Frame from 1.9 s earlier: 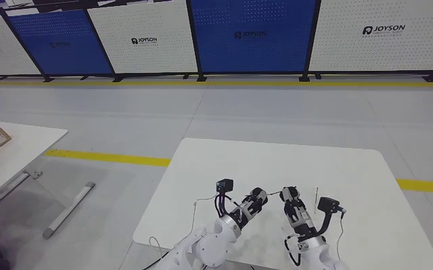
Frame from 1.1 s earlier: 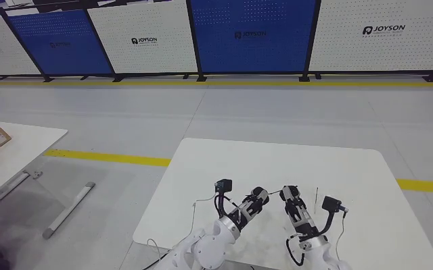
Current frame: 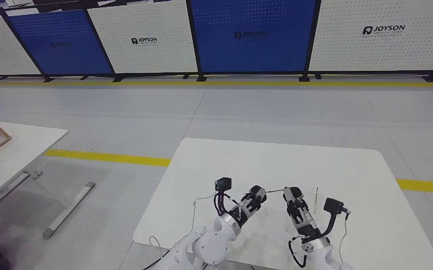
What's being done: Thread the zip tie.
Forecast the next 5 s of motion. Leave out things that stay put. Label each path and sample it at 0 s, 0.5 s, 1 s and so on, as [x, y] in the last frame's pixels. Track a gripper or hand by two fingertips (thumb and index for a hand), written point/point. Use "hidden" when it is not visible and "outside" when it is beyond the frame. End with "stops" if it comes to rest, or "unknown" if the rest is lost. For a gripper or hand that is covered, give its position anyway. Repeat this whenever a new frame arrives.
robot's left gripper: [264, 188]/[265, 188] [265, 188]/[265, 188] [266, 188]/[266, 188] [267, 188]/[267, 188] [268, 188]/[268, 188] [269, 191]/[269, 190] [256, 191]/[273, 189] [264, 189]/[266, 189] [267, 190]/[268, 190] [263, 184]/[263, 183] [263, 182]/[264, 182]
robot's right gripper: [284, 187]/[289, 188] [287, 188]/[287, 188] [289, 187]/[290, 187] [286, 187]/[287, 188] [286, 187]/[286, 187] [287, 187]/[287, 188] [288, 188]/[288, 188] [287, 189]/[288, 189] [286, 190]/[286, 190] [285, 193]/[299, 197] [280, 197]/[303, 198]

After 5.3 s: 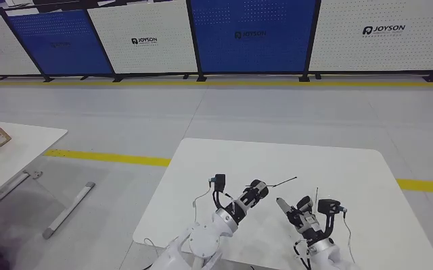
black zip tie: [260, 186] [262, 187] [265, 190] [266, 193] [266, 194] [266, 193] [265, 191] [264, 190] [266, 192] stops
black zip tie: [285, 182] [287, 184] [289, 187] [291, 191] [290, 193] [285, 190] [286, 188] [286, 187] [287, 189] [287, 191] [282, 192]
robot's left gripper: [265, 181]/[265, 181] [267, 183]/[267, 183] [269, 186]/[270, 186] [271, 189]/[271, 189] [271, 191]/[271, 191] [271, 189]/[271, 189] [271, 186]/[271, 186] [269, 186]/[269, 186] [271, 188]/[271, 188] stops
robot's right gripper: [277, 199]/[302, 199] [273, 200]/[301, 197] [272, 195]/[288, 193] [270, 195]/[280, 192] [274, 193]/[276, 192] [274, 193]/[275, 193] [274, 194]/[274, 194] [269, 197]/[281, 193] [274, 193]/[280, 192] [274, 193]/[278, 192] [276, 193]/[276, 193]

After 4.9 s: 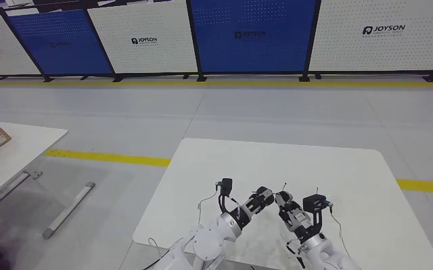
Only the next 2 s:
black zip tie: [267, 193] [267, 192] [267, 190] [267, 191] [260, 185]
black zip tie: [281, 192] [283, 191] [277, 194] [274, 198] [268, 190]
robot's left gripper: [271, 189]/[271, 189] [272, 187]/[272, 187] [272, 186]/[272, 186] [274, 187]/[274, 186] [263, 180]/[263, 180]
robot's right gripper: [276, 193]/[276, 193] [275, 194]/[275, 194] [274, 195]/[275, 195] [274, 195]/[274, 195] [280, 192]/[292, 190]

